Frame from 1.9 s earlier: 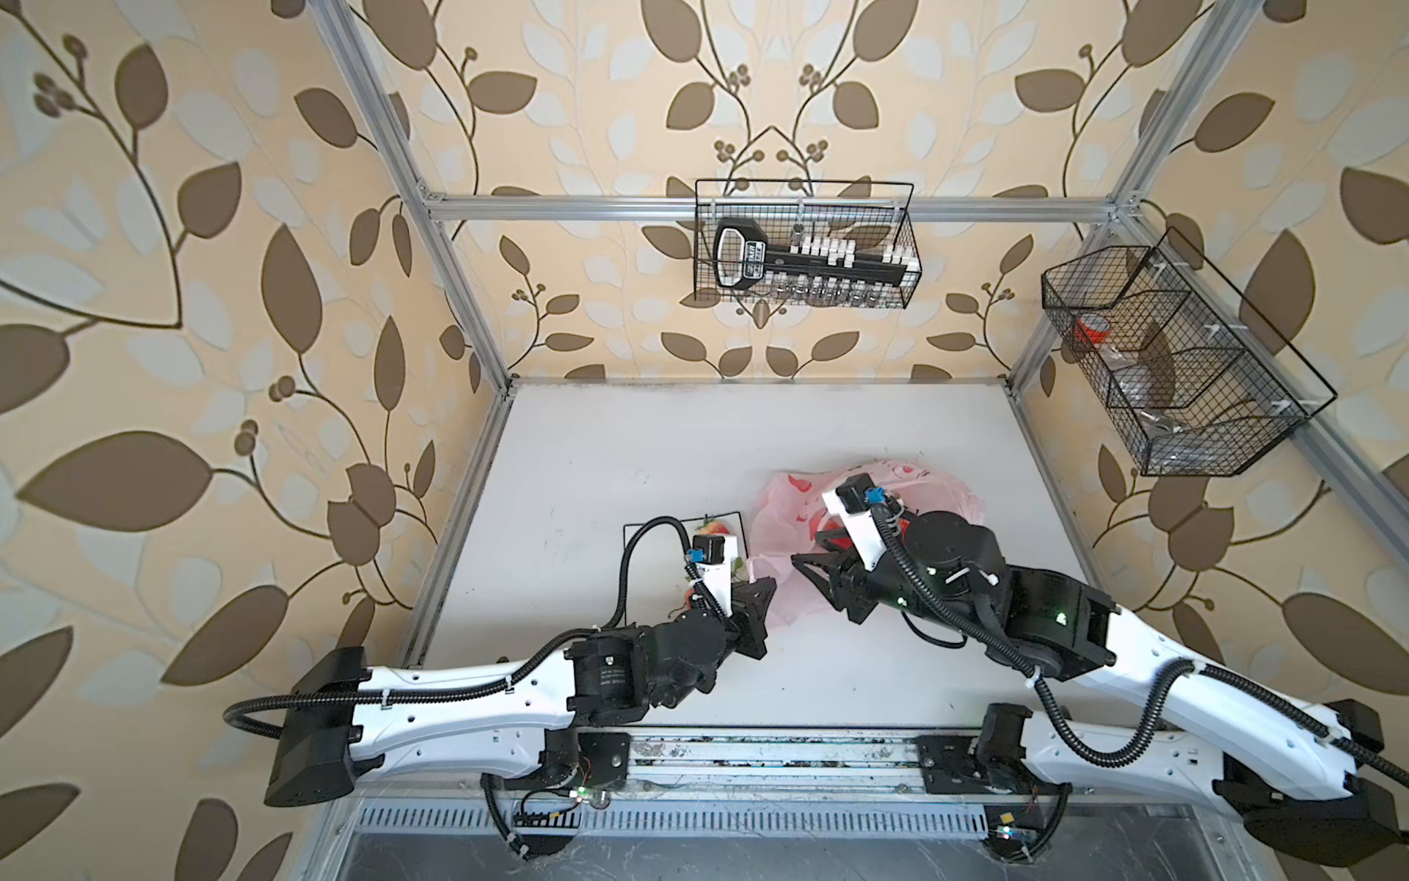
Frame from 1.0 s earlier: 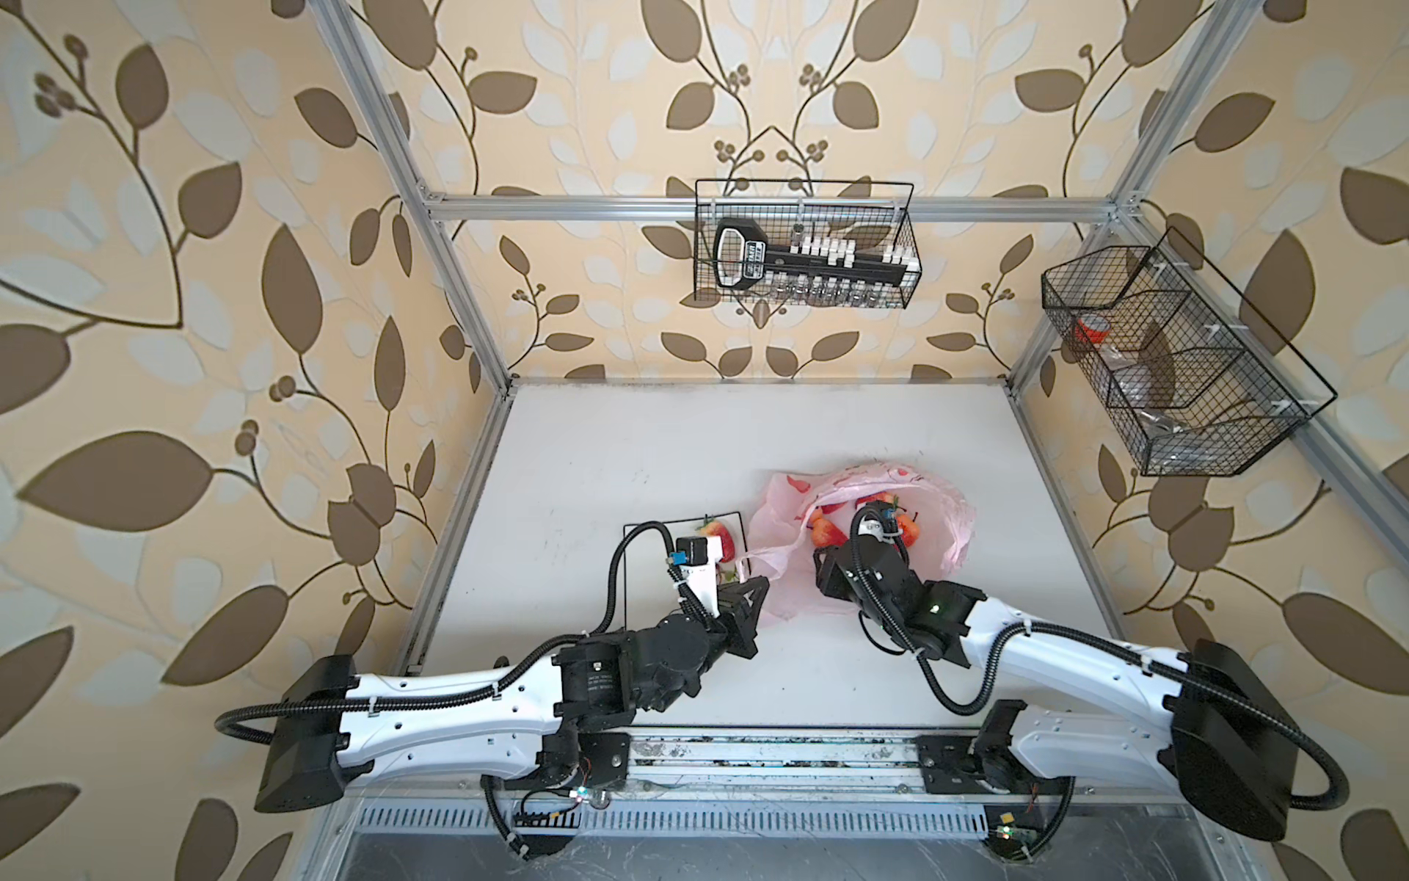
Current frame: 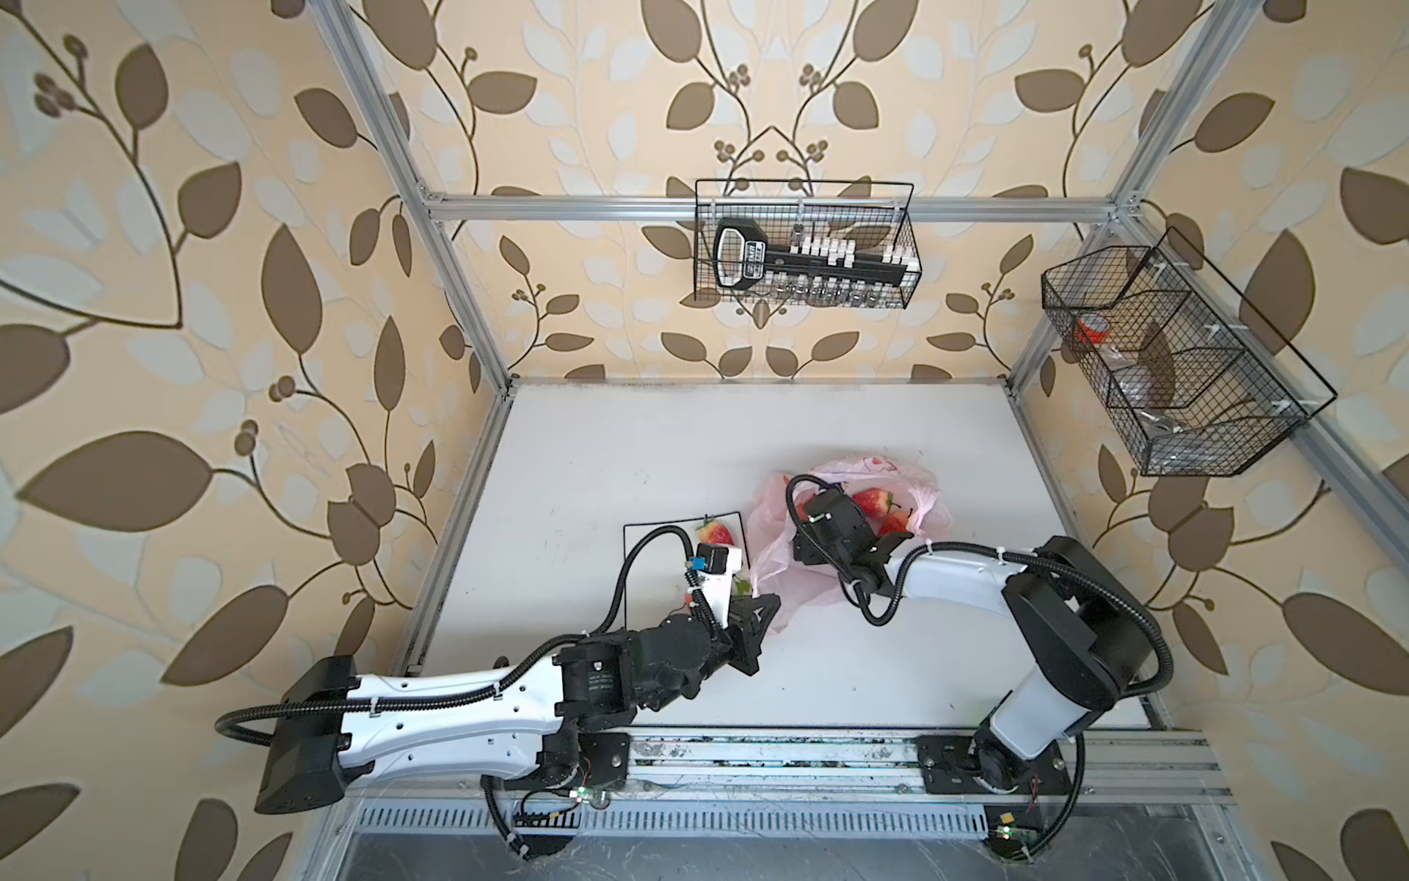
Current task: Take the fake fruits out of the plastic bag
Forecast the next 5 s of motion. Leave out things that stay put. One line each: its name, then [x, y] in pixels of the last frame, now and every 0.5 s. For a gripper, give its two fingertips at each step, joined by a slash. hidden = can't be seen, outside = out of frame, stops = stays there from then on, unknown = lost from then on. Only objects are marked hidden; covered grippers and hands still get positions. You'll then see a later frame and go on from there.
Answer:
pink plastic bag: [837, 529] [831, 525] [840, 528] [843, 528] [832, 515] [827, 511] [821, 507] stops
red-yellow fake strawberry: [810, 513] hidden hidden [831, 514] [834, 527] [799, 582] [749, 633] [671, 634] [658, 616] [656, 601] [656, 601]
red fake strawberry: hidden hidden hidden hidden [850, 486] [834, 481] [825, 474] stops
robot's left gripper: [776, 600]/[778, 601] [776, 605]/[778, 606] [766, 600]/[769, 601] [746, 578]/[749, 578] [729, 526]/[732, 526] [731, 530]/[734, 530] [720, 504]/[722, 504] [726, 498]/[729, 498] [719, 509]/[722, 509] stops
robot's right gripper: [797, 531]/[836, 528] [801, 537]/[830, 531] [808, 524]/[826, 521] [820, 529]/[837, 526] [829, 542]/[845, 540] [815, 575]/[828, 568] [750, 662]/[762, 647] [665, 662]/[678, 647] [657, 634]/[673, 623] [655, 624]/[680, 609] [660, 655]/[692, 631]

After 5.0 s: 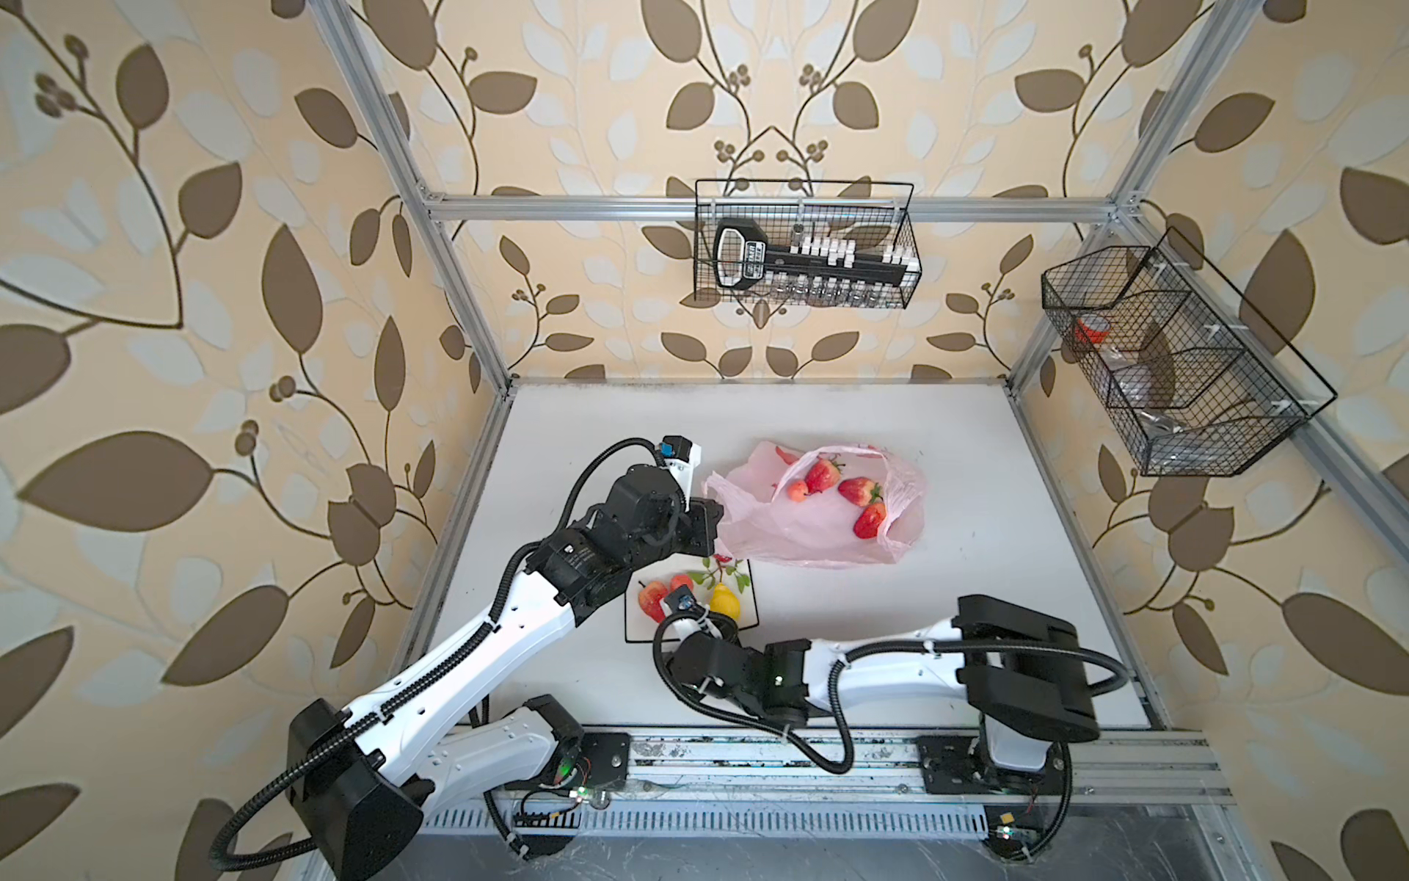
robot's left gripper: [719, 510]/[722, 510] [717, 510]/[719, 510] [720, 525]/[723, 526] [720, 532]/[722, 532] [730, 529]/[732, 529] [760, 550]/[761, 550] [774, 566]/[775, 566] [772, 565]/[774, 565] [772, 564]/[773, 565] [764, 559]/[766, 559] [750, 548]/[752, 548]
robot's right gripper: [660, 655]/[692, 631] [730, 671]/[753, 647] [782, 560]/[799, 554] [773, 524]/[787, 526] [780, 523]/[797, 535] [808, 503]/[828, 520] [809, 500]/[825, 515] [806, 489]/[820, 503] [808, 481]/[814, 488] [819, 483]/[819, 484] [836, 494]/[837, 495]

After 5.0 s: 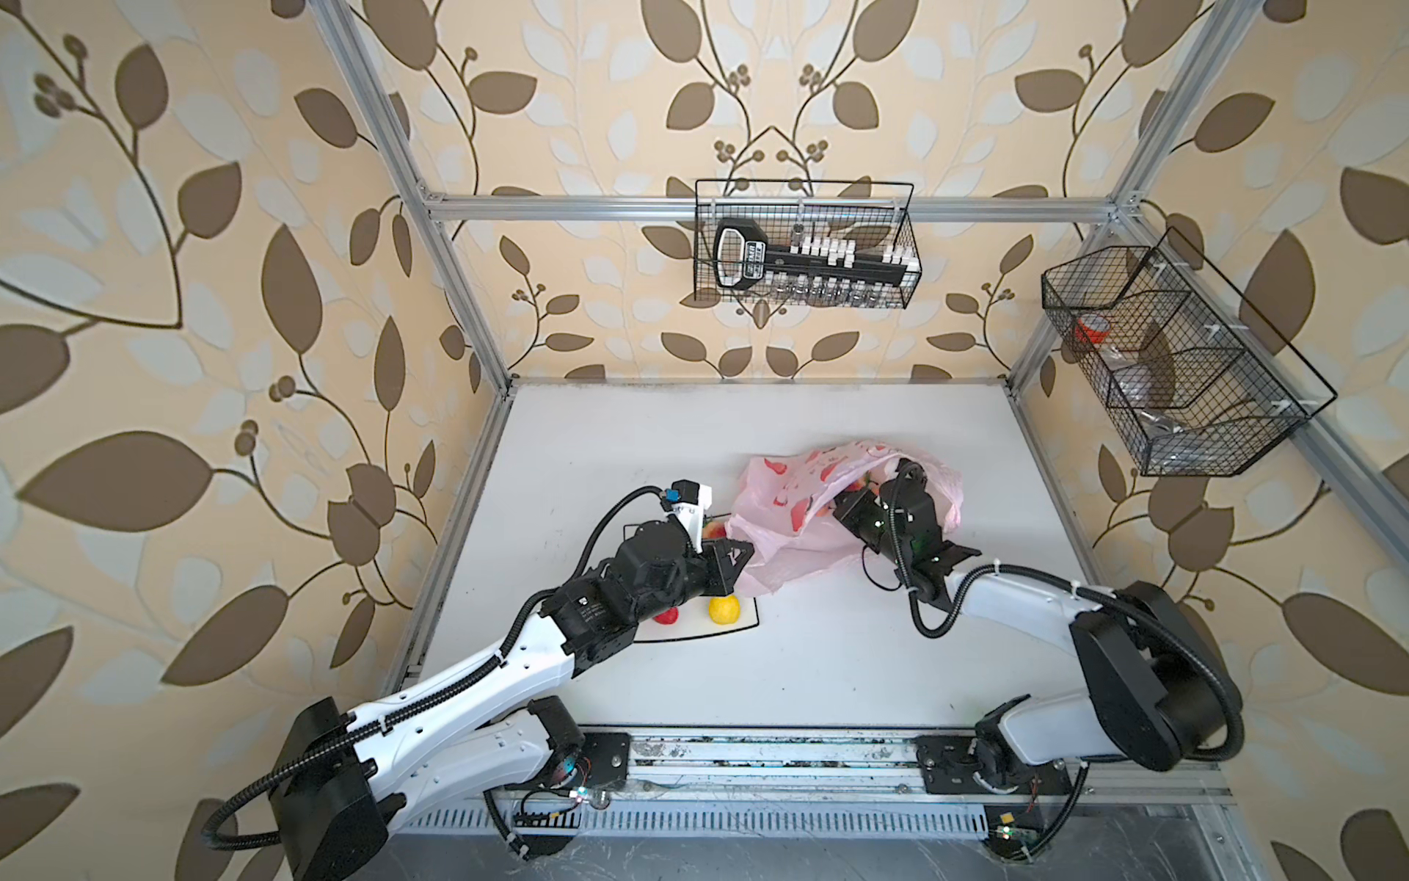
small fake peach: hidden [832, 520] [826, 577] [775, 631] [717, 635] hidden hidden hidden [694, 603] stops
robot's left gripper: [750, 548]/[752, 548] [748, 529]/[750, 529] [743, 520]/[745, 520] [728, 510]/[730, 510] [725, 506]/[726, 506] [722, 504]/[724, 504] [721, 508]/[723, 507] [722, 509]/[724, 509] [723, 509]/[725, 508] [740, 510]/[742, 510] [751, 524]/[752, 524]
robot's right gripper: [837, 495]/[837, 495] [849, 506]/[849, 506] [837, 554]/[838, 554] [772, 621]/[773, 621] [721, 613]/[723, 613] [689, 586]/[690, 585] [686, 583]/[694, 579] [674, 596]/[702, 578] [717, 638]/[741, 615] [798, 538]/[813, 536] [796, 533]/[808, 538]

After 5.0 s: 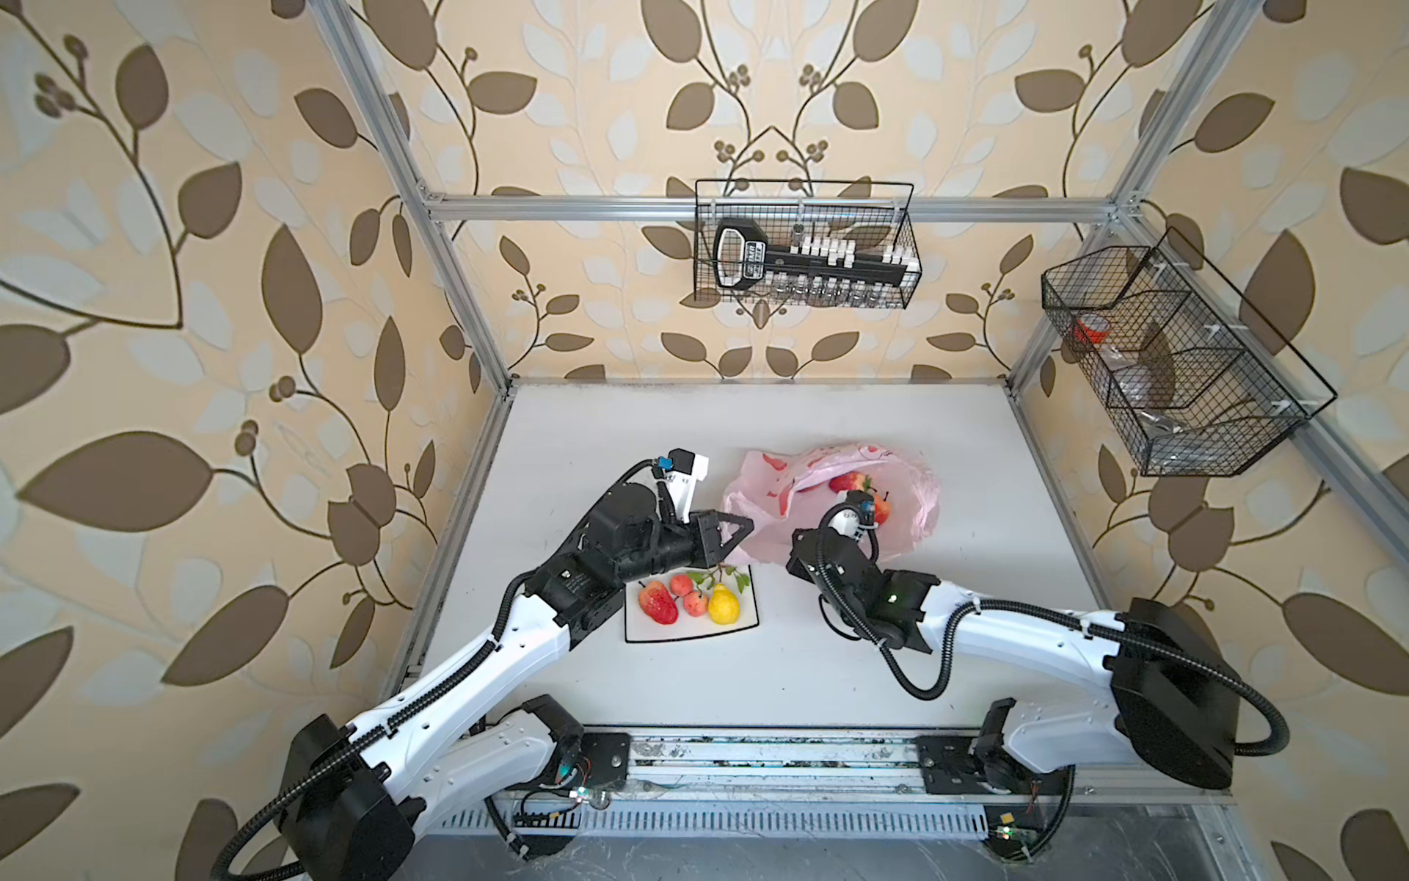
pink plastic bag: [828, 502] [832, 513] [843, 520] [856, 524] [848, 518] [841, 515] [841, 509] [846, 512] [856, 517] stops
green-topped fake strawberry: [850, 482] hidden hidden hidden hidden hidden hidden hidden hidden [860, 517] [866, 534]
robot's left gripper: [751, 524]/[752, 524] [762, 550]/[764, 550] [777, 579]/[779, 579] [802, 605]/[804, 606] [810, 615]/[812, 616] [812, 620]/[814, 620] [811, 624]/[813, 625] [797, 609]/[798, 610] [785, 603]/[787, 604] [782, 567]/[785, 567] [762, 552]/[765, 552]
robot's right gripper: [796, 533]/[808, 538] [806, 508]/[816, 516] [844, 505]/[858, 525] [858, 503]/[877, 528] [852, 488]/[872, 517] [844, 472]/[856, 503] [853, 460]/[860, 486] [854, 466]/[861, 486] [862, 476]/[871, 496] [857, 501]/[872, 517] [859, 524]/[876, 530]

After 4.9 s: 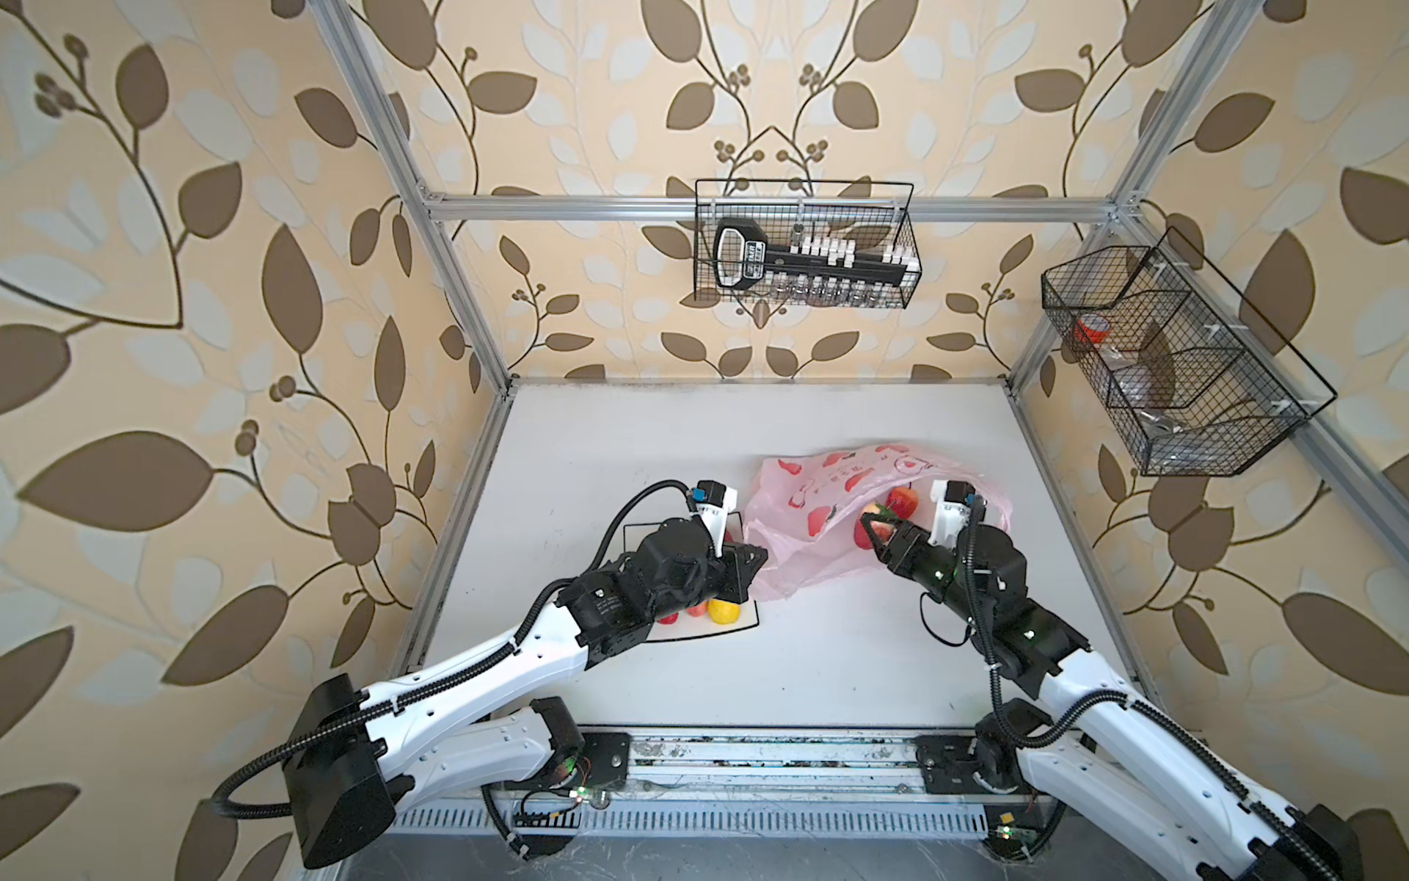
green-topped fake strawberry: [872, 529] [830, 570] [816, 566] [798, 544] [720, 505] [669, 530] hidden hidden [658, 548] stops
robot's left gripper: [763, 553]/[765, 553] [754, 521]/[757, 521] [731, 519]/[768, 519] [676, 535]/[726, 534] [599, 578]/[650, 560] [566, 600]/[617, 576] [562, 601]/[613, 577] [565, 597]/[618, 577] [585, 577]/[642, 565] [662, 545]/[710, 557] [759, 554]/[794, 613]
robot's right gripper: [865, 519]/[881, 526] [819, 570]/[837, 565] [795, 571]/[814, 563] [787, 549]/[804, 539] [709, 502]/[729, 491] [653, 528]/[675, 515] [650, 541]/[671, 527] [642, 550]/[670, 530] [649, 504]/[680, 484] [798, 502]/[834, 488] [901, 505]/[937, 501]

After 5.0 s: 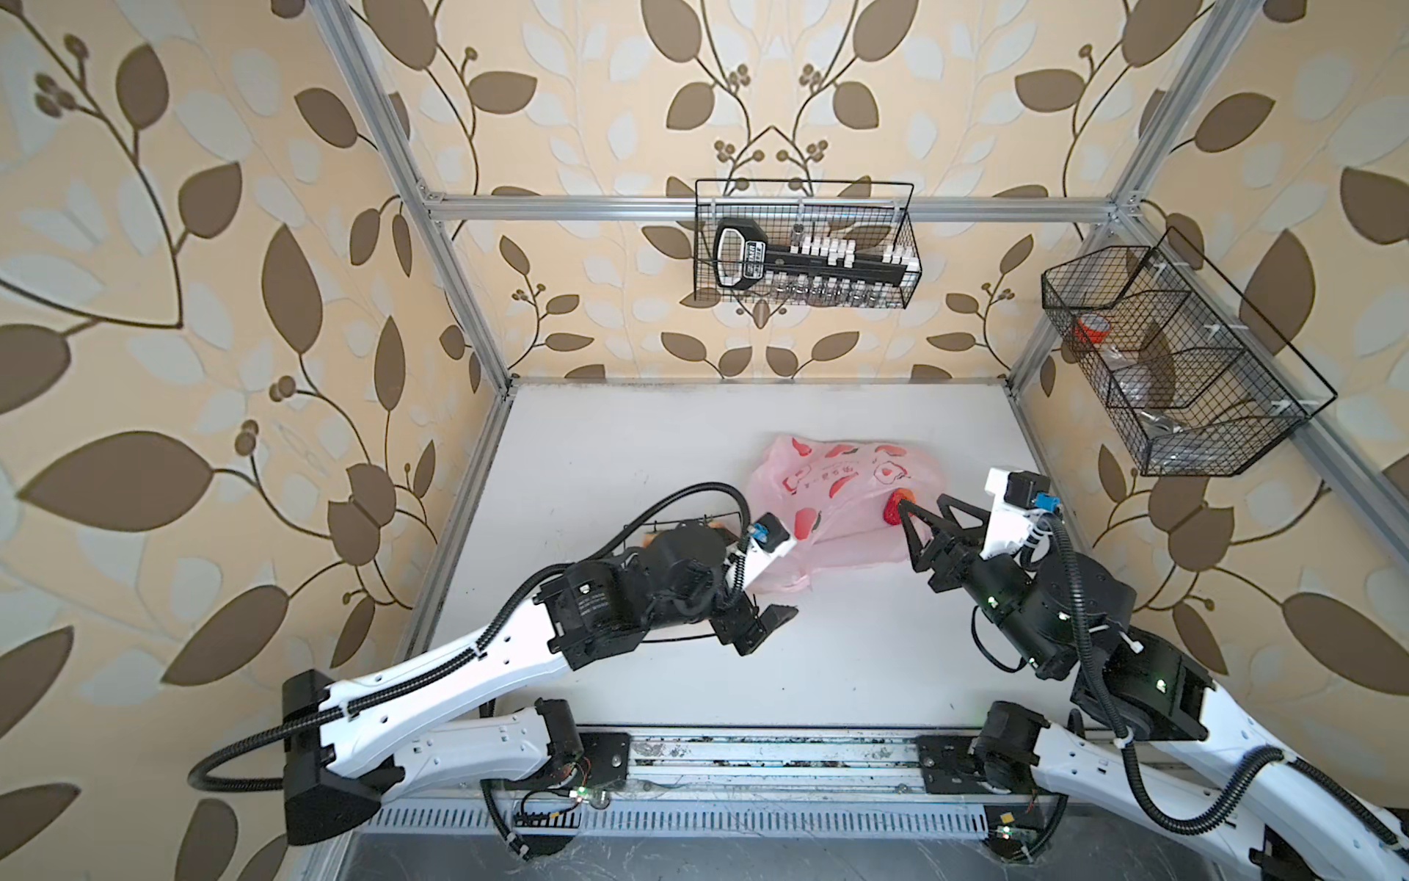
red fake strawberry: [898, 507] [898, 507] [898, 507] [900, 507] [902, 507] [903, 507] [903, 507] [901, 505] [894, 500] [884, 493] [872, 483]
robot's left gripper: [755, 554]/[792, 610] [785, 554]/[793, 617] [794, 565]/[795, 580] [792, 542]/[793, 544] [769, 519]/[771, 520] [771, 521]/[773, 522] [773, 528]/[776, 529] [781, 546]/[784, 547] [799, 552]/[801, 553] [820, 567]/[822, 569] [820, 569]/[822, 571]
robot's right gripper: [899, 504]/[934, 500] [929, 523]/[962, 522] [948, 535]/[980, 536] [922, 533]/[959, 533] [840, 505]/[869, 495] [815, 531]/[832, 530] [816, 525]/[827, 532] [820, 498]/[833, 514] [817, 476]/[830, 499] [800, 466]/[812, 489] [788, 459]/[797, 477]

